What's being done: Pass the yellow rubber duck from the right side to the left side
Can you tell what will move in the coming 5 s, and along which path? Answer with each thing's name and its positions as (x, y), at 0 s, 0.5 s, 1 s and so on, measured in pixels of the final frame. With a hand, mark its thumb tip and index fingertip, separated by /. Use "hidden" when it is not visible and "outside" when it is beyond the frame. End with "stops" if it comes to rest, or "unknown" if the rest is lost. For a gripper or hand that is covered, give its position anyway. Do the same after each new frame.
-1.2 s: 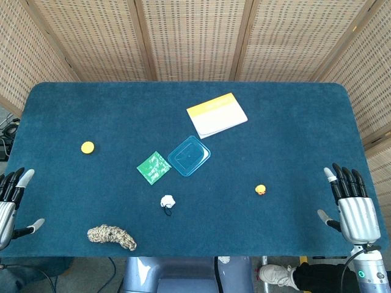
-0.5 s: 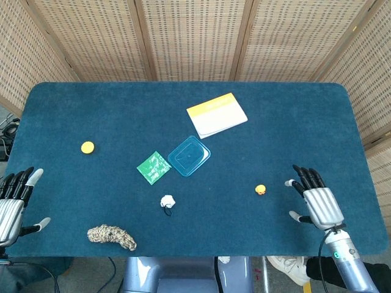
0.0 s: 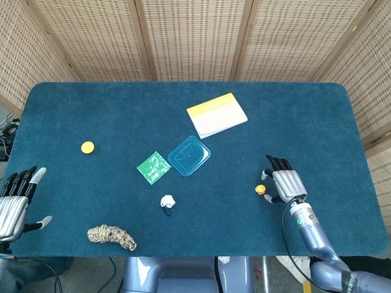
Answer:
yellow rubber duck: (260, 190) (260, 190) (260, 190) (256, 190) (222, 186) (178, 186) (170, 187) stops
left robot hand: (51, 217)/(45, 169) (52, 217)/(46, 169) (53, 217)/(48, 168) (53, 217)/(48, 169) (54, 216)/(48, 168) (53, 213)/(48, 165) (55, 211)/(50, 164) (56, 212)/(51, 165) (64, 209)/(62, 162) (102, 194)/(115, 153) (148, 193)/(167, 173)
right robot hand: (265, 195)/(263, 178) (259, 195)/(258, 181) (261, 195)/(260, 182) (256, 195)/(256, 184) (224, 192)/(221, 180) (180, 191)/(175, 180) (173, 192)/(167, 179) (182, 184)/(168, 157) (259, 165)/(248, 129) (314, 195)/(320, 152) (323, 202)/(330, 159)

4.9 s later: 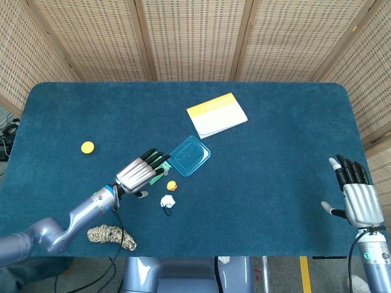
yellow rubber duck: (172, 186) (172, 186) (172, 186) (172, 186) (170, 181) (125, 146) (90, 143) (83, 146) (85, 146) stops
left robot hand: (147, 193)/(166, 173) (157, 187)/(171, 173) (164, 190)/(178, 179) (167, 192)/(179, 181) (166, 186)/(176, 177) (122, 153)/(128, 140) (87, 150)/(93, 137) (79, 155)/(85, 143) (83, 154)/(87, 141) (82, 150)/(87, 114) (63, 172)/(53, 127)

